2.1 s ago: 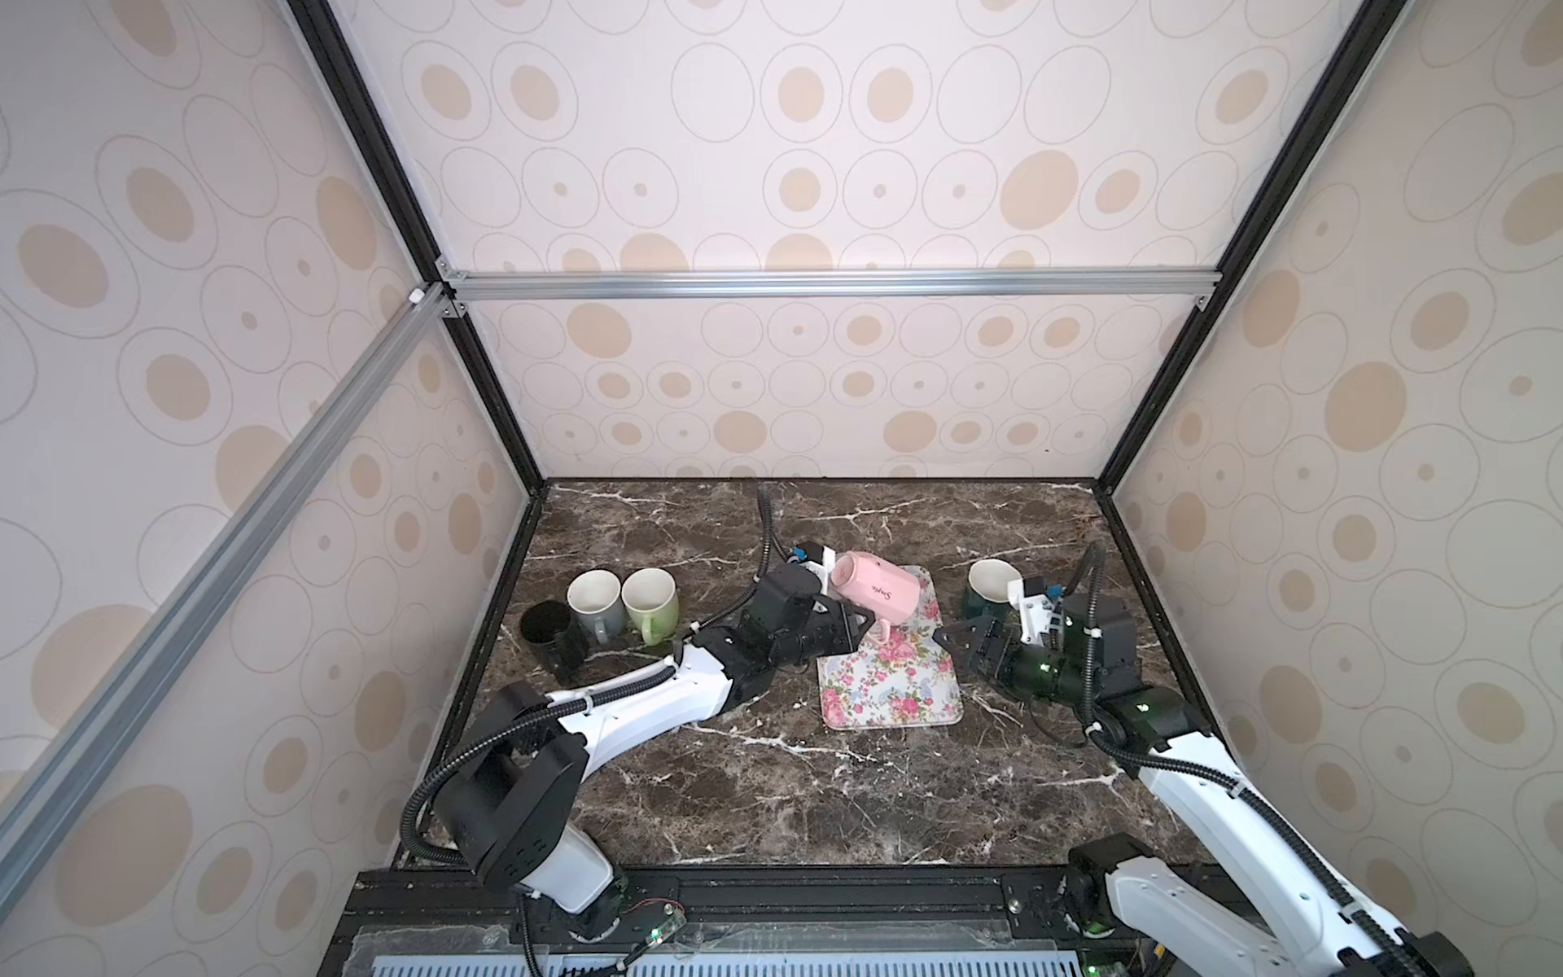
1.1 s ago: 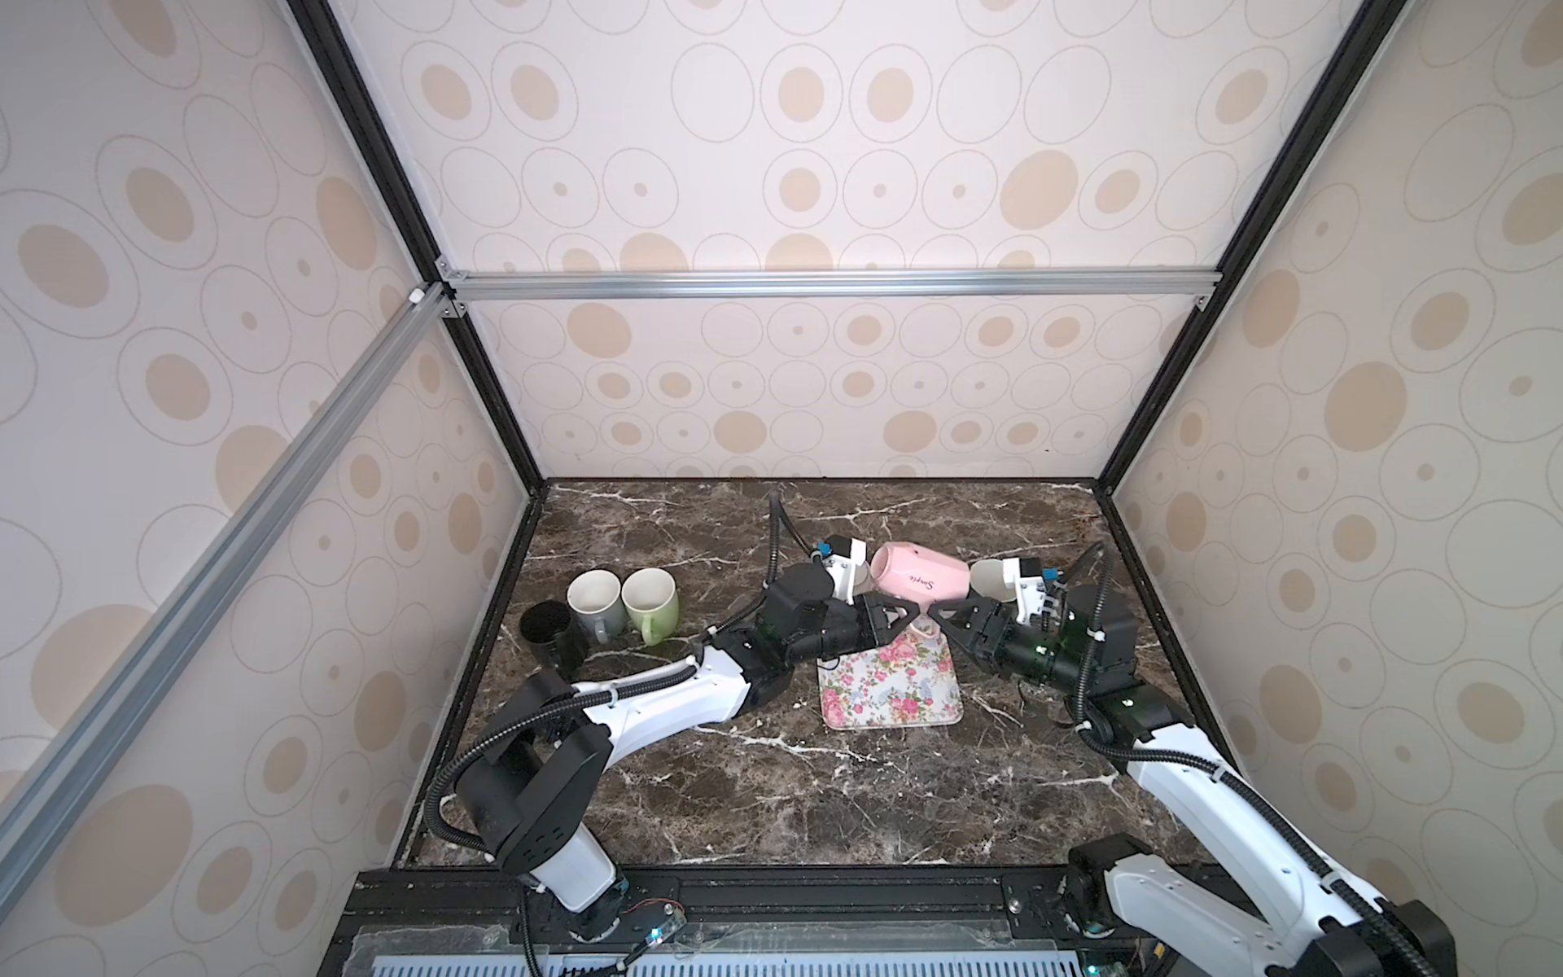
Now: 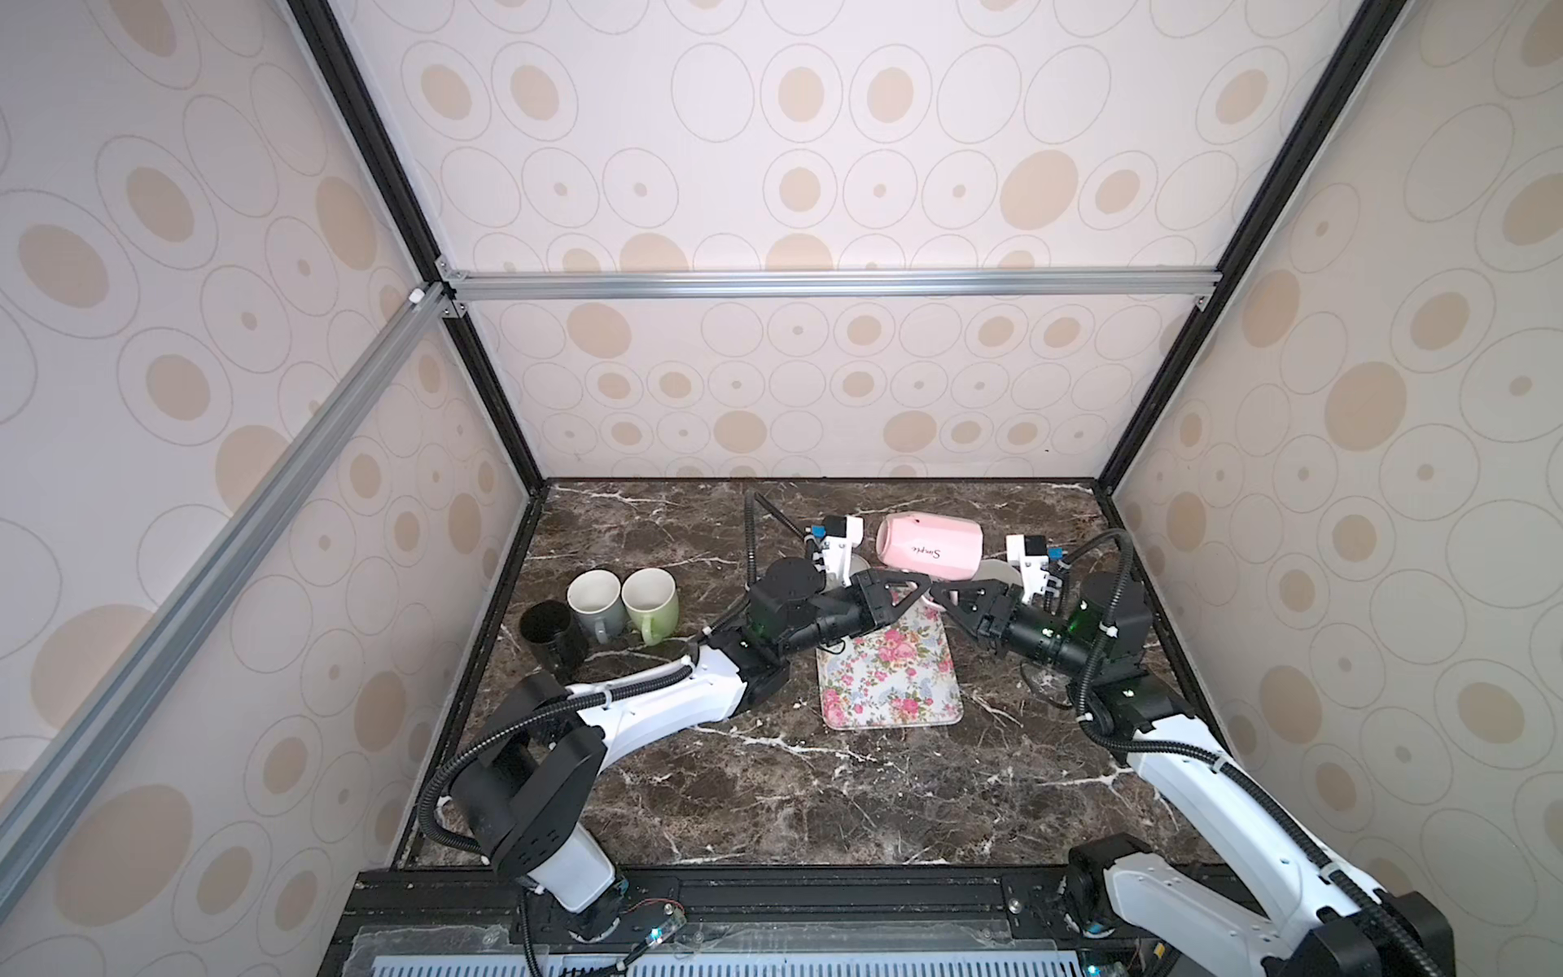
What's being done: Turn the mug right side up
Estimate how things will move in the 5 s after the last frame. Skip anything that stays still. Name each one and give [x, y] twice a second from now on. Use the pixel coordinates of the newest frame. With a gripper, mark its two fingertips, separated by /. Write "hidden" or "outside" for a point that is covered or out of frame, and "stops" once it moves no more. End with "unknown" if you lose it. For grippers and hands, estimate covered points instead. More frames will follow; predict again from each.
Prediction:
pink mug: [930, 547] [935, 545] [945, 545] [940, 566] [928, 589] [935, 603] [955, 586] [1001, 554] [1056, 535] [1075, 554] [1070, 577]
left gripper: [930, 579]/[923, 589] [933, 576]/[926, 589] [938, 579]/[930, 591] [937, 588]/[929, 601] [927, 587]/[920, 603] [885, 604]/[873, 629] [841, 628]/[829, 662] [831, 638]/[819, 679] stops
right gripper: [928, 586]/[938, 603] [928, 581]/[938, 598] [933, 581]/[940, 596] [937, 600]/[941, 612] [934, 617]/[938, 629] [937, 630]/[942, 640] [953, 615]/[958, 627] [992, 583]/[997, 595] [1044, 563]/[1043, 579] [1061, 575]/[1057, 590] [1053, 591]/[1051, 607]

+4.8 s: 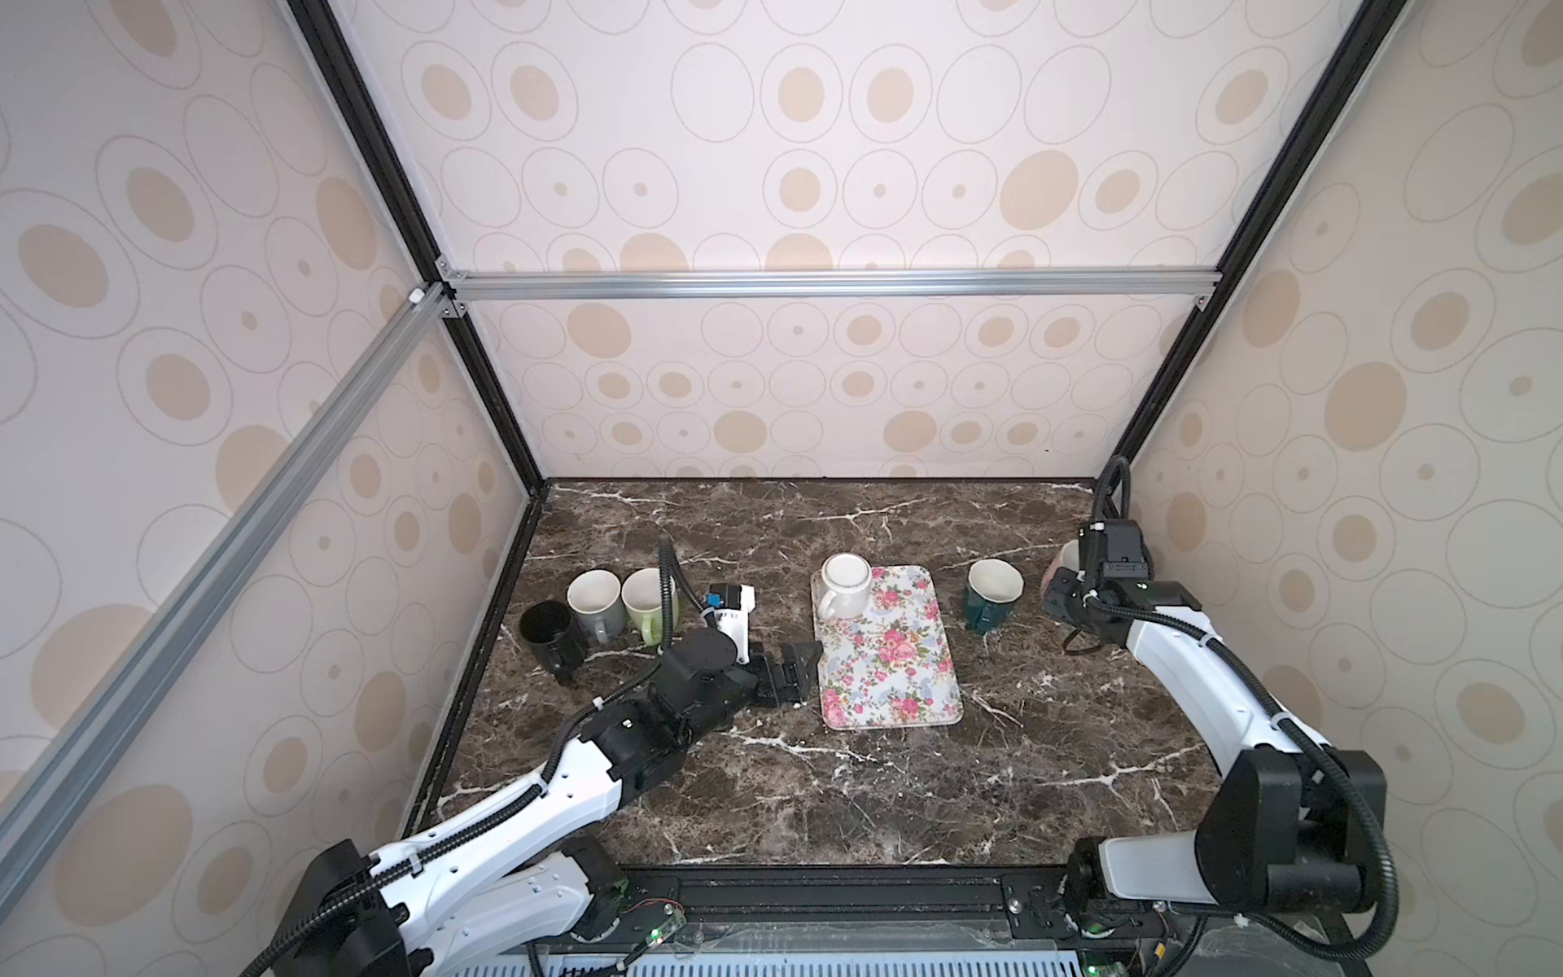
left gripper: [821, 642]/[813, 686] [821, 642]/[813, 686] [824, 640]/[815, 684] [835, 628]/[823, 670] [846, 613]/[834, 655] [856, 598]/[846, 639] [860, 592]/[848, 634] [855, 598]/[843, 640] [860, 594]/[845, 630] stops
right gripper: [1060, 591]/[1058, 606] [1044, 591]/[1041, 608] [1034, 583]/[1030, 608] [1045, 583]/[1034, 614] [1039, 610]/[1025, 642] [1028, 642]/[1012, 676] [1018, 667]/[1000, 702] [1011, 679]/[994, 716] [1006, 689]/[989, 725] [1000, 695]/[983, 732] [996, 699]/[979, 733]

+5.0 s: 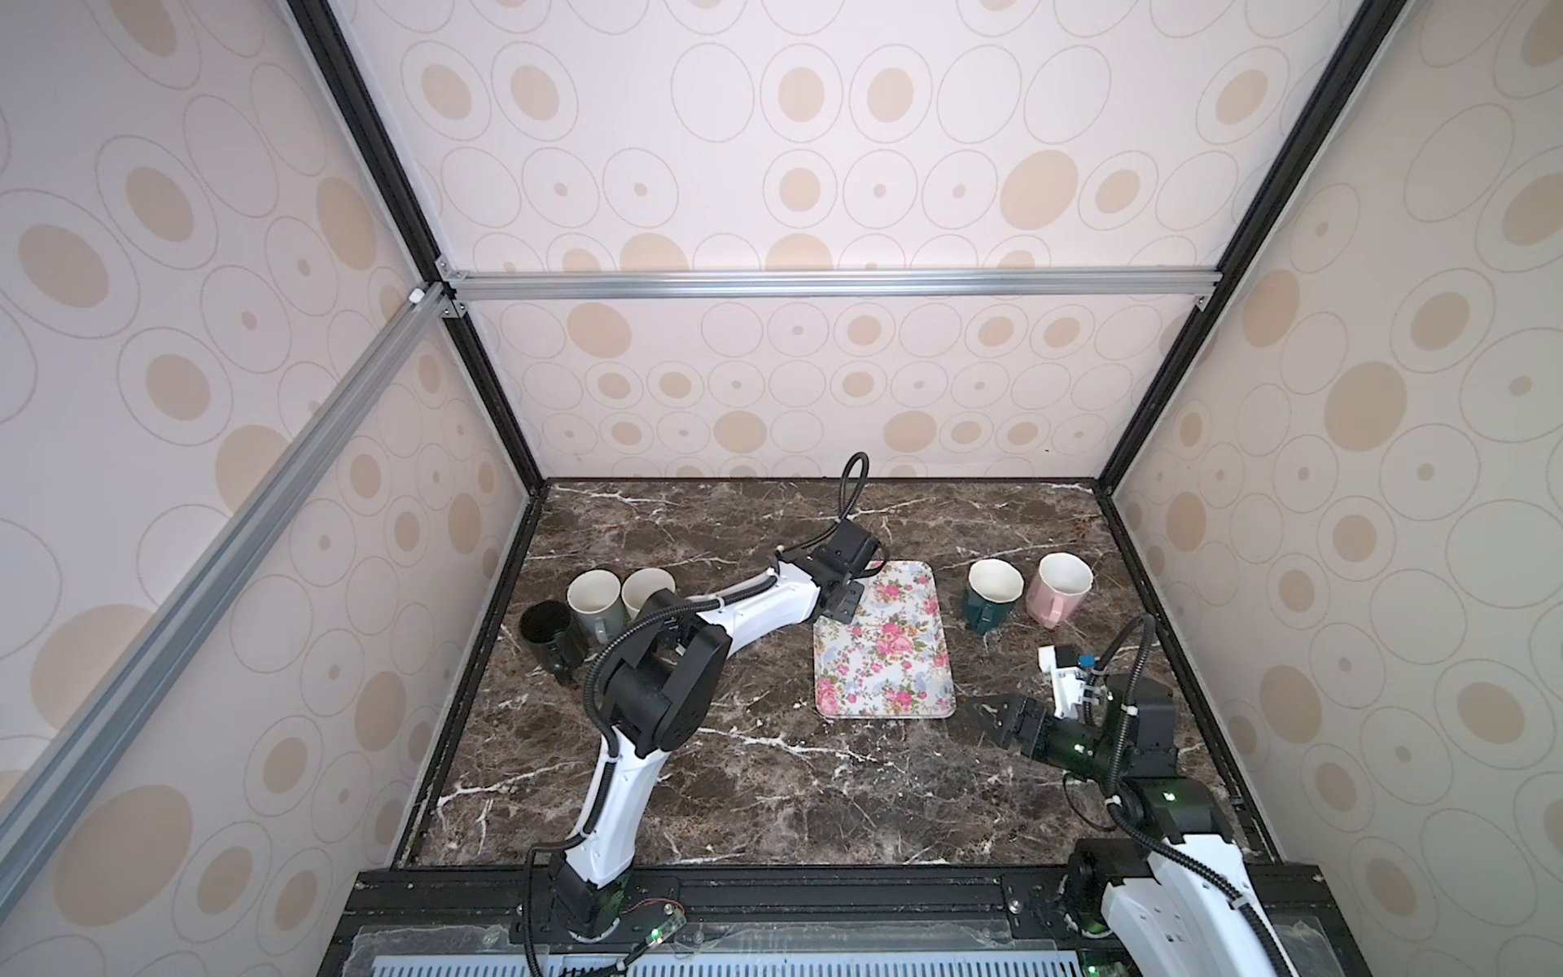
white mug with red interior: [852, 576] [854, 598] [855, 620] [854, 623] [856, 625] [861, 628] [880, 628] [900, 628] [916, 625] stops
left gripper: [864, 586]/[847, 623] [851, 607]/[840, 644] [838, 628]/[833, 664] [837, 640]/[832, 668] [843, 650]/[836, 668] [851, 657]/[844, 667] [869, 658]/[862, 668] [888, 659]/[880, 669] [901, 658]/[892, 669] stops
right gripper: [996, 699]/[979, 733] [987, 700]/[970, 733] [977, 701]/[960, 733] [952, 699]/[944, 725] [926, 698]/[927, 718] [905, 693]/[913, 710] [902, 679]/[910, 695] [899, 665]/[907, 680] [897, 659]/[906, 674] stops

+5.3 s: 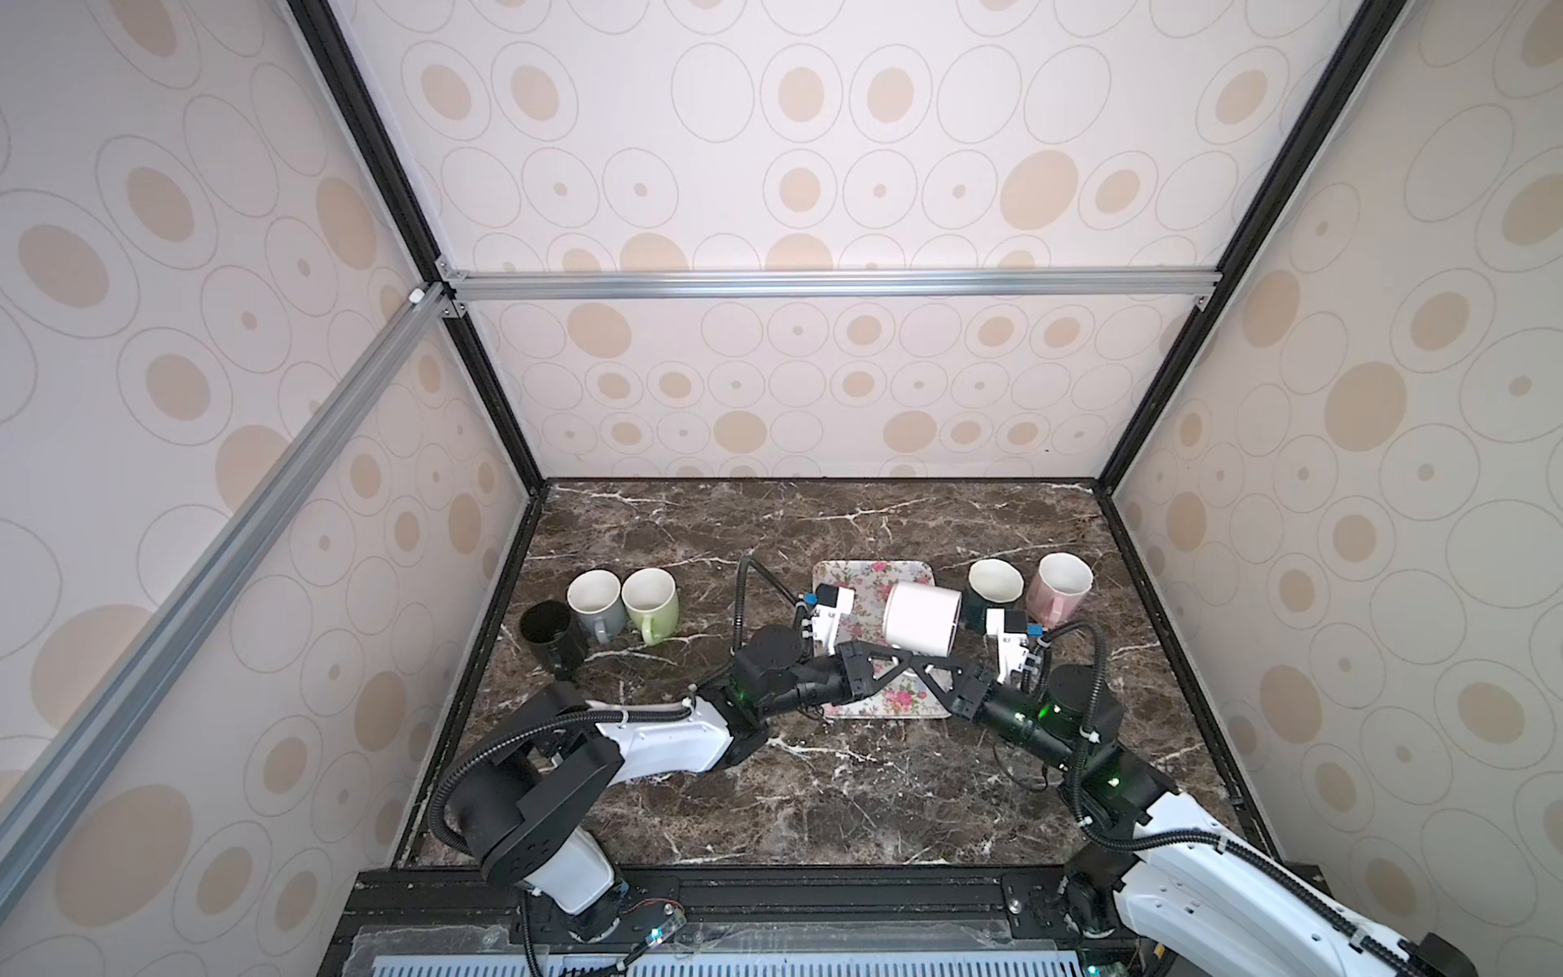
white mug with red interior: [921, 620] [913, 625] [924, 637] [937, 652] [962, 652] [984, 655] [1040, 633] [1094, 630] [1121, 635] [1123, 623] [1114, 606]
left gripper: [911, 652]/[901, 667] [904, 657]/[896, 669] [912, 647]/[900, 663] [904, 645]/[891, 664] [882, 647]/[869, 667] [867, 637]/[855, 672] [860, 635]/[852, 677] [857, 630]/[850, 674] [862, 623]/[852, 667] stops
right gripper: [909, 655]/[913, 669] [901, 664]/[909, 677] [911, 672]/[917, 685] [925, 688]/[930, 698] [947, 689]/[952, 701] [967, 691]/[972, 703] [1031, 674]/[1028, 691] [1075, 669]/[1067, 689] [1094, 655]/[1087, 672] [1099, 637]/[1092, 655] [1087, 613]/[1082, 625]

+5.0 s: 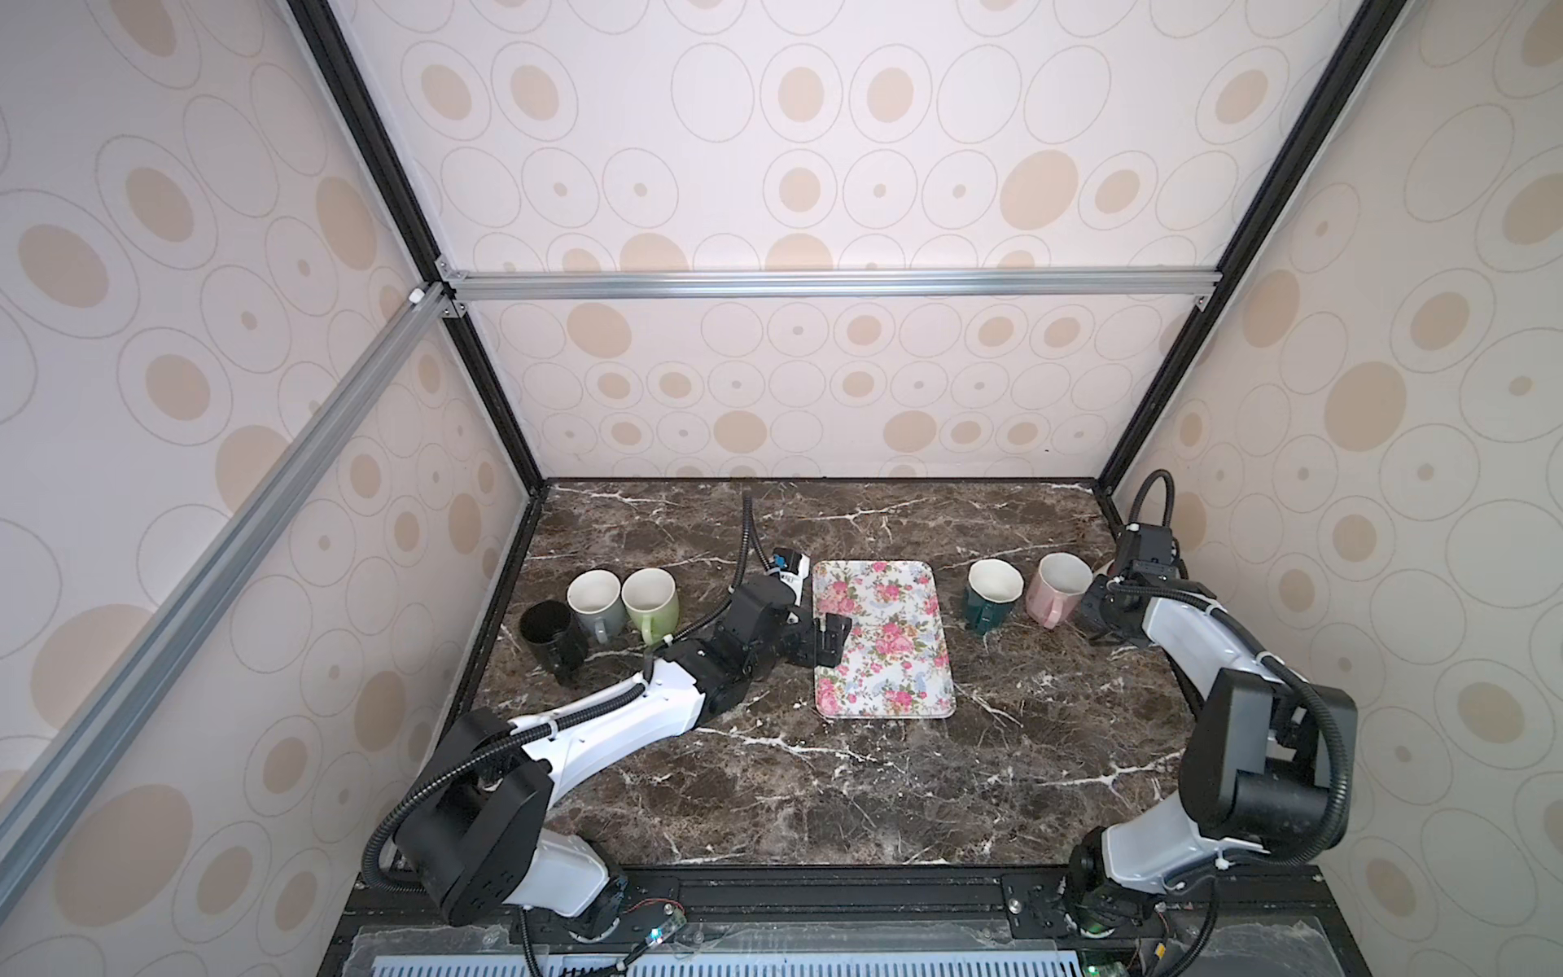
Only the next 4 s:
left gripper: [852, 618]/[840, 664] [848, 618]/[836, 662] [824, 602]/[816, 646] [732, 612]/[735, 652] [671, 627]/[684, 664] [658, 615]/[673, 654] stops
right gripper: [1087, 613]/[1082, 625] [1083, 593]/[1080, 615] [1096, 559]/[1083, 584] [1023, 572]/[1016, 606] [1014, 608]/[1007, 645] [1016, 607]/[1009, 644] [1001, 608]/[997, 644] [989, 624]/[992, 659] [989, 620]/[992, 657]

